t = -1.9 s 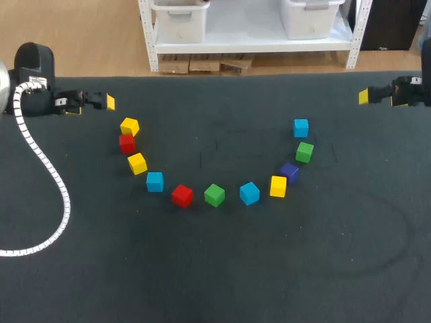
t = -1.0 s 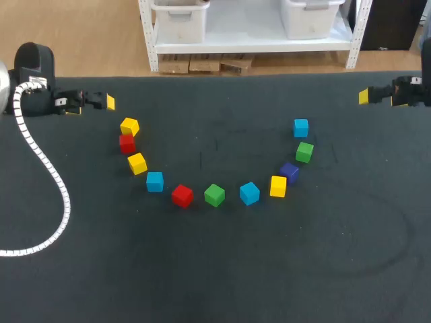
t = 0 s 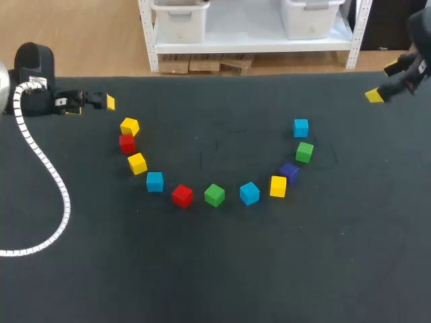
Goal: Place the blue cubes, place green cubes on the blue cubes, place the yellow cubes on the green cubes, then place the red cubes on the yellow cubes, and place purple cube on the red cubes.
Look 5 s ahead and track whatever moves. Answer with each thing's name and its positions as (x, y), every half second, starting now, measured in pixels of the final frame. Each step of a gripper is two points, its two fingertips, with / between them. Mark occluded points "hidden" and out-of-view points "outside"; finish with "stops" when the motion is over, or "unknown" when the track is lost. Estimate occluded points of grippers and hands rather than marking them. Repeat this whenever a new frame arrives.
blue cube: (250, 194) (250, 194) (250, 194) (250, 194) (250, 194) (250, 194) (250, 194) (250, 194) (250, 194) (249, 194) (246, 183)
robot's right gripper: (370, 97)/(387, 74) (369, 116)/(366, 85) (374, 115)/(358, 86) (362, 114)/(338, 88) (318, 139)/(293, 110) (285, 169)/(259, 137) (276, 189)/(250, 159) (265, 197)/(240, 169) (263, 199)/(241, 173) (255, 198)/(245, 185) (250, 190)/(244, 180)

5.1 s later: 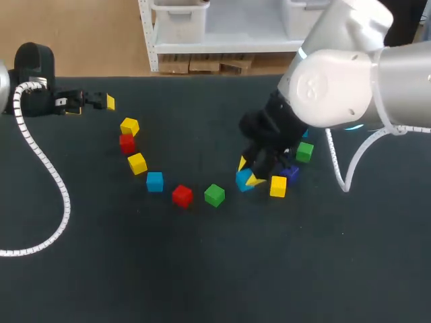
blue cube: (245, 180) (235, 172) (229, 166) (226, 163) (223, 161) stops
robot's right gripper: (249, 184)/(243, 174) (237, 173)/(235, 162) (230, 169)/(229, 159) (226, 167)/(226, 157) (224, 165)/(223, 156) (222, 165)/(222, 155) (221, 165)/(221, 156) (222, 168)/(221, 151) (230, 165)/(229, 138) (264, 147)/(264, 120) (296, 137)/(297, 111)

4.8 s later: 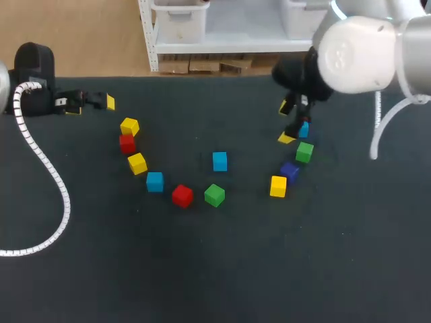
blue cube: (301, 128) (301, 128) (301, 128) (301, 128) (300, 127) (296, 121) (278, 121) (257, 133) (245, 146) (240, 155) (241, 160)
robot's right gripper: (284, 140)/(285, 114) (308, 134)/(307, 108) (314, 133)/(311, 108) (310, 132)/(307, 113) (305, 131)/(303, 121) (301, 125)/(300, 117) (282, 122)/(281, 113) (260, 135)/(258, 126) (244, 150)/(243, 141) (243, 158)/(243, 149) (244, 163)/(244, 154)

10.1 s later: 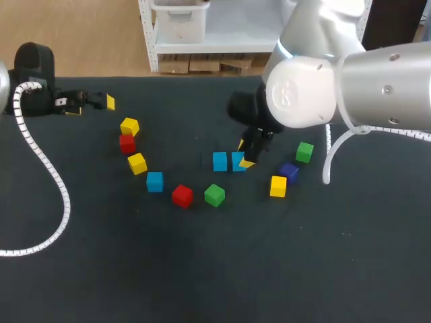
robot's left gripper: (79, 110)/(110, 106) (79, 110)/(110, 106) (79, 110)/(110, 106) (79, 110)/(110, 106) (79, 110)/(110, 106) (79, 110)/(110, 106) (79, 110)/(110, 106) (79, 110)/(110, 106) (87, 115)/(117, 126) (90, 103)/(107, 131) (93, 102)/(103, 132)
robot's right gripper: (244, 165)/(243, 153) (243, 164)/(242, 154) (248, 170)/(247, 144) (265, 163)/(265, 138) (273, 159)/(272, 133) (274, 161)/(272, 135) (291, 152)/(288, 124) (299, 152)/(295, 123) stops

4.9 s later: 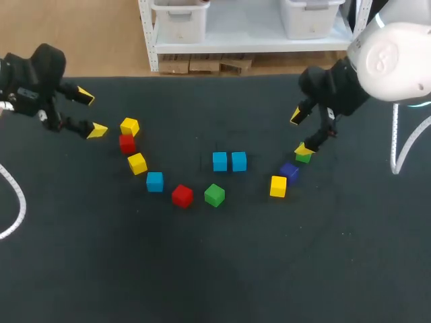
blue cube: (155, 182) (155, 182) (155, 182) (155, 182) (155, 182) (155, 182) (155, 183) (166, 175) (178, 165) (191, 162) (199, 162)
robot's left gripper: (91, 101)/(102, 130) (123, 119)/(121, 158) (145, 139)/(126, 177) (156, 155)/(142, 189) (152, 160)/(143, 193) (154, 166)/(144, 199) (154, 173)/(149, 189) (159, 169)/(156, 180) (174, 157)/(172, 168) (190, 153)/(189, 164) (195, 154)/(194, 164)

